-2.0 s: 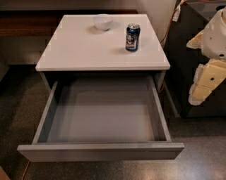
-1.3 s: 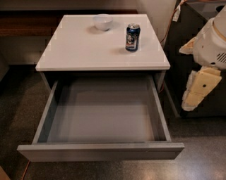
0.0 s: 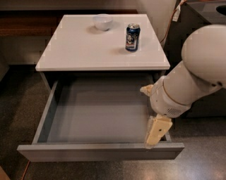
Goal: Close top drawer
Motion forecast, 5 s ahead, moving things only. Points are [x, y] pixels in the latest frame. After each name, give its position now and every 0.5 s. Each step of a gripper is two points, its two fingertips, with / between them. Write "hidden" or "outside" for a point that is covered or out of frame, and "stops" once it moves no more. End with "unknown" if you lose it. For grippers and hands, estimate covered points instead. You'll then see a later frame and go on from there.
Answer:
robot gripper: [141, 90]/[148, 147] [135, 98]/[143, 153] [129, 106]/[137, 159] [121, 120]/[126, 153] [115, 134]/[117, 147] [109, 144]/[111, 147] [104, 150]/[105, 154] [104, 151]/[105, 155] [103, 156]/[104, 159] [105, 159]/[106, 162] [103, 160]/[105, 163]

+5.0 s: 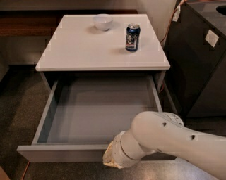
gray drawer: [102, 117] [102, 115] [103, 111] [103, 107] [103, 102] [103, 97] [103, 94] [104, 91] [104, 89] [104, 86] [104, 85]
robot gripper: [103, 160]/[105, 163] [104, 156]/[105, 159] [108, 149]/[109, 152] [111, 141]/[112, 144] [117, 130]/[117, 133] [120, 121]/[120, 124] [121, 116]/[121, 118] [121, 109]/[122, 112] [121, 106]/[122, 108] [121, 102]/[122, 105] [121, 98]/[122, 101]

